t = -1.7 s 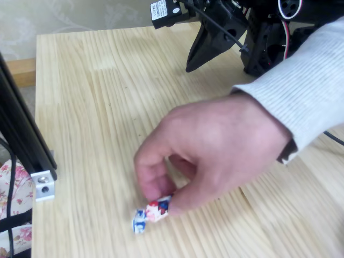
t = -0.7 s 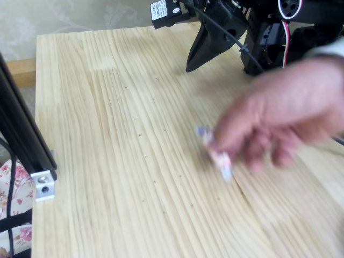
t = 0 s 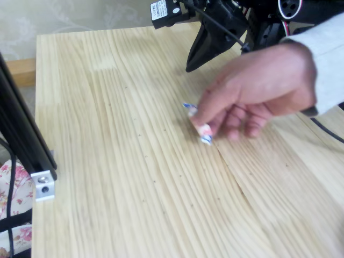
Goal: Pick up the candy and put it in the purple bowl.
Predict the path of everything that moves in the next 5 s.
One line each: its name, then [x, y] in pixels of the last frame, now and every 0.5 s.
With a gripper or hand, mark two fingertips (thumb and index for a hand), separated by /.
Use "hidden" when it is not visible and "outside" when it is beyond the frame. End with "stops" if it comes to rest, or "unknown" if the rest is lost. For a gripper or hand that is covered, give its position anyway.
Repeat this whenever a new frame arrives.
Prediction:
wrapped candy: [198, 123] [194, 123] [190, 124] stops
human hand: [195, 121]/[199, 112] [189, 123]/[192, 109] [184, 125]/[185, 107] [183, 123]/[183, 106] [182, 119]/[182, 106] [187, 122]/[182, 111] [194, 126]/[182, 118] [202, 131]/[181, 124] [201, 126]/[177, 120] outside outside

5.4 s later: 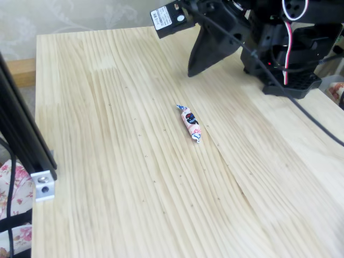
wrapped candy: [190, 123] [190, 123] [190, 123] [190, 123] [190, 123] [191, 123] [193, 123] [195, 124] [197, 132] [198, 139] [198, 139]
black robot gripper: [188, 74]/[190, 76] [187, 62]/[190, 65] [186, 49]/[190, 54] [182, 69]/[197, 72] [176, 96]/[206, 97] [175, 115]/[210, 114] [181, 120]/[207, 119] [186, 123]/[204, 122] [187, 115]/[205, 114] [188, 106]/[205, 106] [187, 111]/[210, 116]

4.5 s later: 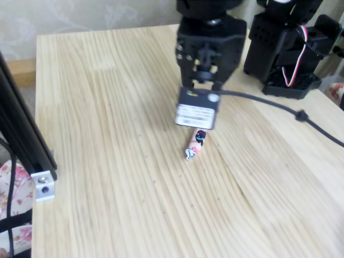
black robot gripper: [188, 106]/[205, 106] [187, 111]/[210, 116] [185, 116]/[214, 126] [184, 121]/[217, 135] [184, 130]/[217, 142] [191, 123]/[220, 134] [203, 106]/[226, 116] [215, 89]/[231, 97] outside outside outside

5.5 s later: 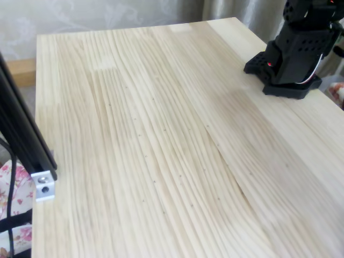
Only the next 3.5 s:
black robot gripper: outside outside [212, 78]/[217, 81] [204, 75]/[207, 78] [193, 72]/[195, 75] [184, 70]/[185, 72] stops

